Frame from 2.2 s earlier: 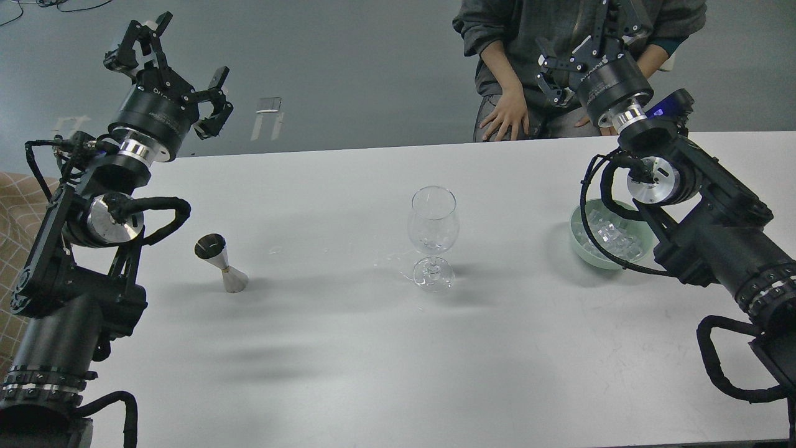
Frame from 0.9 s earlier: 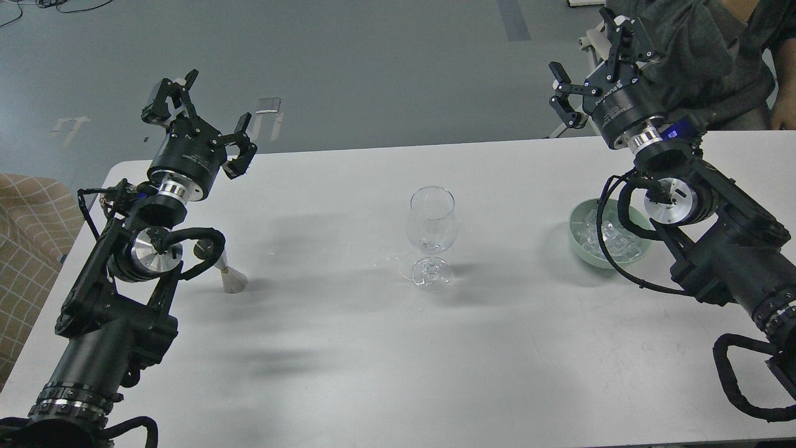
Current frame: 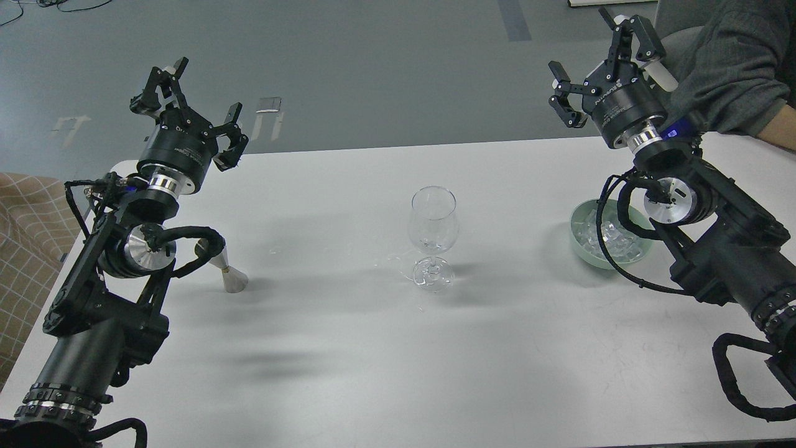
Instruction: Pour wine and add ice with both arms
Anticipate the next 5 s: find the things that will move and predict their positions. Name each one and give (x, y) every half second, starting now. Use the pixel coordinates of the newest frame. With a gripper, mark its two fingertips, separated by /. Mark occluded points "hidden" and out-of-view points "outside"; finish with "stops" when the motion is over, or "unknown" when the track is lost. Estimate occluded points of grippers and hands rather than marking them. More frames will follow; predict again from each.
robot's left gripper: (183, 60)/(234, 101) (190, 63)/(241, 104) (188, 60)/(240, 102) (194, 63)/(245, 105) (196, 58)/(248, 100) (186, 71)/(241, 113) (124, 193)/(187, 224) (162, 262)/(221, 280) (171, 263)/(227, 277) (182, 262)/(235, 276) (198, 248)/(236, 258)
robot's right gripper: (602, 13)/(555, 63) (602, 14)/(555, 63) (601, 14)/(555, 64) (601, 14)/(554, 63) (601, 14)/(554, 64) (602, 11)/(555, 61) (603, 12)/(556, 62) (602, 20)/(556, 69) (602, 25)/(557, 74) (597, 29)/(554, 78) (595, 33)/(553, 82)

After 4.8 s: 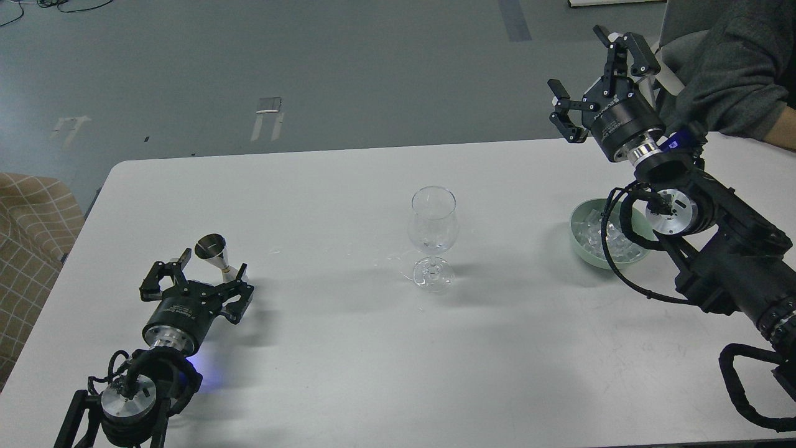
metal jigger: (220, 263) (219, 261) (217, 259) (217, 254) (234, 233) (274, 209) (311, 183) (335, 168) (358, 175) (377, 181) (379, 178)
robot's left gripper: (190, 251)/(240, 264) (205, 248)/(232, 255) (210, 247)/(225, 250) (218, 242)/(218, 242) (243, 222)/(243, 222) (281, 201)/(281, 201) (317, 175)/(317, 175) (341, 163)/(341, 163) (369, 158)/(369, 158) (383, 173)/(383, 173) (392, 166)/(392, 166)
robot's right gripper: (596, 32)/(554, 80) (593, 36)/(552, 85) (592, 40)/(551, 88) (592, 40)/(551, 88) (591, 41)/(550, 89) (591, 42)/(550, 90) (591, 43)/(550, 90) (591, 44)/(550, 92) stops

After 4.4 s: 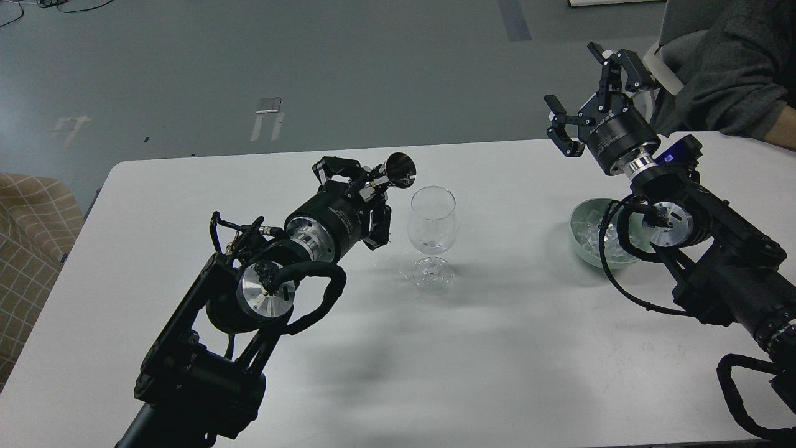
metal jigger: (377, 182) (379, 178) (381, 175) (381, 171) (384, 171) (388, 171) (389, 170) (377, 160) (376, 151) (338, 135) (249, 186)
robot's left gripper: (383, 172)/(383, 172) (386, 163)/(386, 163) (390, 171)/(390, 171) (380, 158)/(380, 158) (384, 156)/(384, 156) (386, 159)/(386, 159) (391, 157)/(391, 157) (371, 145)/(371, 145) (377, 136)/(377, 136) (344, 129)/(344, 129) (255, 178)/(255, 178)

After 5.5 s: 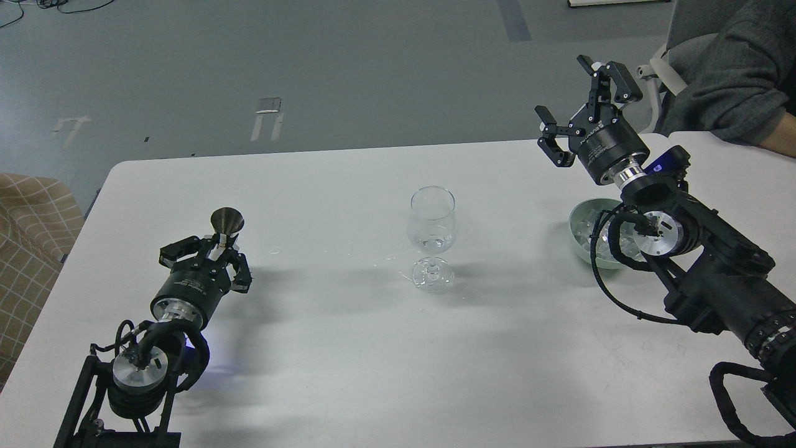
robot's left gripper: (227, 228)/(227, 228) (219, 242)/(231, 246) (215, 240)/(234, 246) (208, 238)/(239, 249) (196, 239)/(247, 256) (188, 250)/(238, 266) (127, 302)/(183, 317) (65, 206)/(126, 239) (79, 38)/(138, 93) outside/(160, 22) outside/(160, 13)
robot's right gripper: (580, 60)/(541, 107) (580, 62)/(541, 108) (580, 63)/(541, 108) (580, 62)/(541, 108) (579, 63)/(540, 108) (580, 63)/(541, 109) (616, 55)/(575, 104) (676, 70)/(672, 113) (632, 152)/(668, 152) (614, 216)/(656, 201) (608, 232)/(632, 224)

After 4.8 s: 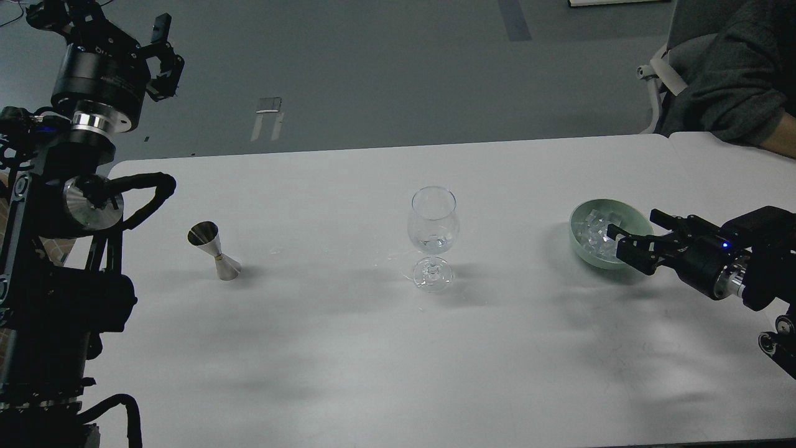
clear ice cube: (603, 230) (603, 230) (603, 229) (602, 227) (631, 103) (498, 46) (459, 158) (437, 184) (436, 191) (433, 220) (432, 238)
robot's left gripper: outside/(159, 11) outside/(160, 11) outside/(159, 8) outside/(158, 7) outside/(159, 5) outside/(162, 3) outside/(169, 5) outside/(177, 7) outside/(176, 6) outside/(175, 5) outside/(170, 1)
robot's right gripper: (612, 227)/(640, 218) (603, 231)/(626, 223) (593, 234)/(615, 225) (600, 234)/(600, 234) (625, 107)/(625, 107) (480, 55)/(480, 55) (452, 181)/(452, 181) (437, 197)/(437, 197) (438, 202)/(438, 201) (431, 212)/(443, 187) (407, 135)/(440, 94)

